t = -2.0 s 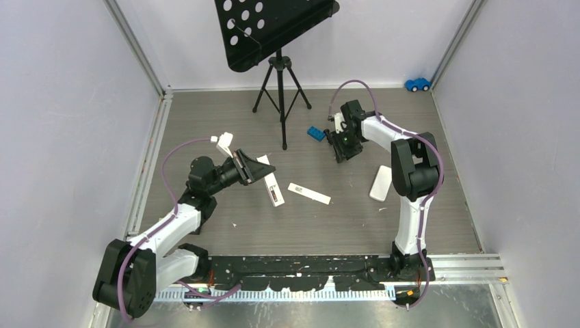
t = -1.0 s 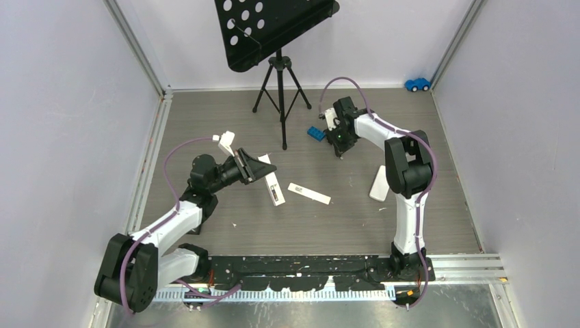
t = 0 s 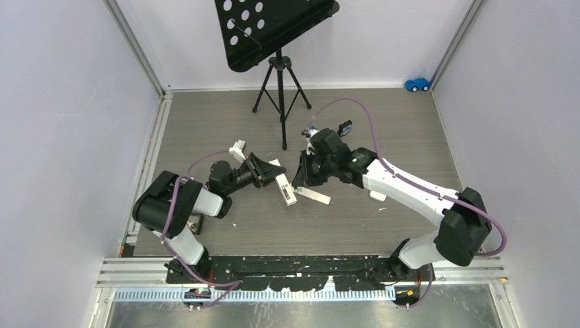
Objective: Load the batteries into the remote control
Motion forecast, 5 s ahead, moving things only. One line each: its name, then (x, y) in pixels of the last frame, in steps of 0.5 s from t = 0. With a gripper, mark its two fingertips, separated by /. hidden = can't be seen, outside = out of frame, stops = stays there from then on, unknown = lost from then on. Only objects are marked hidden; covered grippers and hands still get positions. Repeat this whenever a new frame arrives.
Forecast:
white remote control body: (283, 182) (283, 180) (283, 181) (283, 182) (283, 186) (281, 195) (277, 198) (267, 189) (249, 187) (273, 189) (292, 184)
small black battery: (296, 188) (289, 189) (288, 190) (288, 192) (289, 197) (289, 209) (294, 217) hidden hidden hidden (313, 201)
robot's left gripper: (284, 171)/(285, 168) (285, 169)/(285, 166) (285, 170)/(286, 167) (287, 177)/(288, 175) (281, 179)/(285, 177) (283, 188)/(289, 188) (274, 187)/(281, 188) (264, 177)/(271, 177) (245, 174)/(251, 174) (263, 175)/(269, 175) (298, 173)/(302, 173)
robot's right gripper: (295, 183)/(296, 183) (289, 187)/(293, 187) (290, 189)/(293, 188) (289, 191)/(297, 189) (299, 198)/(306, 198) (301, 204)/(308, 205) (301, 210)/(312, 212) (298, 220)/(310, 221) (299, 218)/(303, 217) (313, 217)/(314, 217) (313, 195)/(315, 195)

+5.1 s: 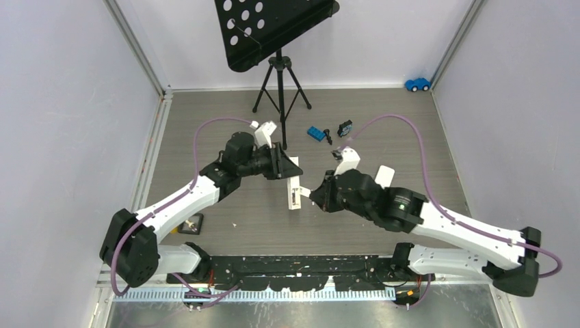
white remote control body: (294, 183) (292, 187) (290, 188) (289, 188) (289, 184) (287, 172) (284, 166) (282, 166) (281, 166) (282, 169) (282, 171)
small black battery: (313, 201) (301, 202) (295, 200) (293, 199) (293, 195) (291, 181) (289, 175) (288, 174) (287, 174) (287, 178) (287, 180)
robot's left gripper: (298, 171)/(301, 171) (294, 176)/(297, 174) (293, 176)/(296, 174) (294, 177)/(296, 174) (294, 173)/(296, 170) (291, 160)/(291, 156) (286, 155)/(285, 151) stops
robot's right gripper: (312, 195)/(313, 195) (301, 200)/(302, 200) (298, 203)/(300, 203) (294, 203)/(300, 202) (293, 195)/(304, 194) (295, 189)/(305, 187) (295, 180)/(302, 182) (295, 178)/(303, 183) (291, 176)/(299, 181) (297, 175)/(305, 181) (299, 173)/(306, 179)

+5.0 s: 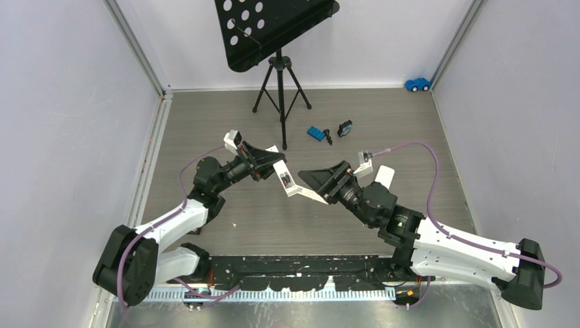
white remote control body: (282, 171) (281, 172) (281, 172) (281, 172) (282, 174) (282, 178) (282, 181) (281, 182) (278, 182) (278, 180) (289, 199)
small black battery: (287, 180) hidden hidden hidden (287, 184) (287, 189) (286, 193) (285, 193) hidden hidden hidden
robot's left gripper: (285, 159)/(284, 154) (285, 159)/(284, 155) (285, 159)/(284, 155) (285, 160)/(283, 156) (285, 162)/(284, 158) (287, 166)/(288, 164) (288, 169)/(289, 168) (284, 170)/(286, 168) (276, 172)/(279, 169) (276, 171)/(278, 167) (246, 182)/(259, 166)
robot's right gripper: (299, 173)/(307, 179) (281, 183)/(290, 186) (282, 180)/(289, 184) (283, 178)/(289, 183) (283, 174)/(289, 181) (292, 177)/(298, 181) (287, 188)/(290, 187) (285, 188)/(299, 184) (273, 189)/(292, 180) (278, 191)/(283, 188) (292, 210)/(297, 204)

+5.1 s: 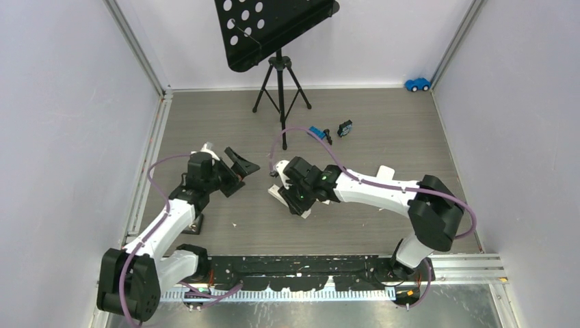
white remote control body: (290, 201) (296, 215) stops
white battery cover strip: (309, 193) hidden hidden (309, 193) (309, 193) (308, 193) (308, 194) (306, 203) (300, 215) stops
robot's left gripper: (245, 183)/(258, 167) (233, 187)/(252, 174) (239, 187)/(258, 175) (262, 183)/(275, 175) (278, 182)/(286, 177) (288, 186)/(292, 183) (289, 188)/(291, 186) (286, 194)/(289, 193) (277, 216)/(280, 214) (273, 220)/(278, 218) (269, 226)/(280, 219)
robot's right gripper: (293, 211)/(298, 205) (302, 223)/(306, 216) (303, 223)/(310, 209) (328, 195)/(340, 196) (330, 202)/(337, 207) (325, 196)/(331, 201) (325, 198)/(330, 202) (323, 206)/(328, 209) (318, 213)/(324, 215) stops

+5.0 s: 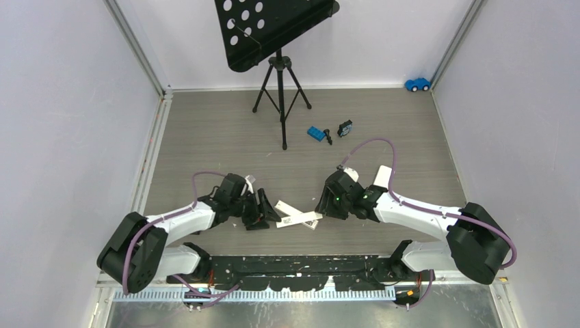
white remote control body: (296, 215) (296, 215) (296, 215) (297, 215) (297, 216) (297, 216) (297, 216) (297, 215) (298, 211) (305, 195) (304, 197)
white battery cover strip: (299, 218) (299, 218) (300, 217) (303, 215) (306, 207) (307, 204) (309, 207) (306, 217) (307, 218) (307, 203) (304, 195)
small black battery: hidden hidden hidden hidden (307, 220) (307, 220) (307, 220) hidden hidden (314, 198) hidden
robot's left gripper: (269, 226)/(280, 219) (275, 224)/(284, 216) (279, 223)/(284, 217) (286, 214)/(287, 214) (291, 203)/(291, 203) (289, 200)/(289, 200) (288, 199)/(289, 199) (269, 194)/(283, 187) (263, 204)/(278, 196) (266, 203)/(279, 194) (270, 191)/(283, 182)
robot's right gripper: (317, 210)/(327, 213) (315, 212)/(325, 214) (315, 212)/(323, 214) (312, 209)/(327, 213) (317, 203)/(333, 205) (319, 207)/(328, 207) (321, 206)/(321, 206) (317, 216)/(318, 216) (319, 215)/(320, 215) (319, 202)/(320, 202) (312, 195)/(313, 195)

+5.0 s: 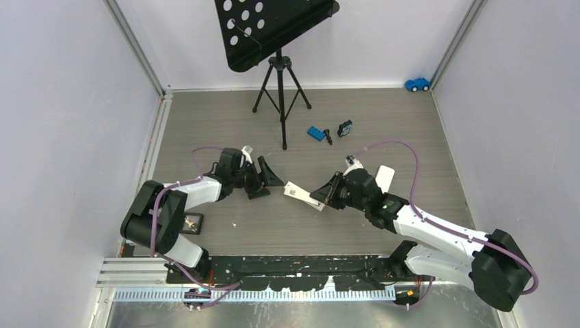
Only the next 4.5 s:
robot's left gripper: (270, 192)/(283, 183) (270, 186)/(282, 176) (272, 186)/(284, 177) (278, 184)/(289, 178) (283, 185)/(290, 182) (286, 188)/(292, 186) stops
robot's right gripper: (313, 195)/(313, 195) (313, 192)/(313, 192) (315, 198)/(315, 198) (315, 200)/(315, 201) (317, 201)/(318, 201) (317, 202)/(318, 202) (324, 204)/(332, 211) (329, 212)/(334, 216) stops

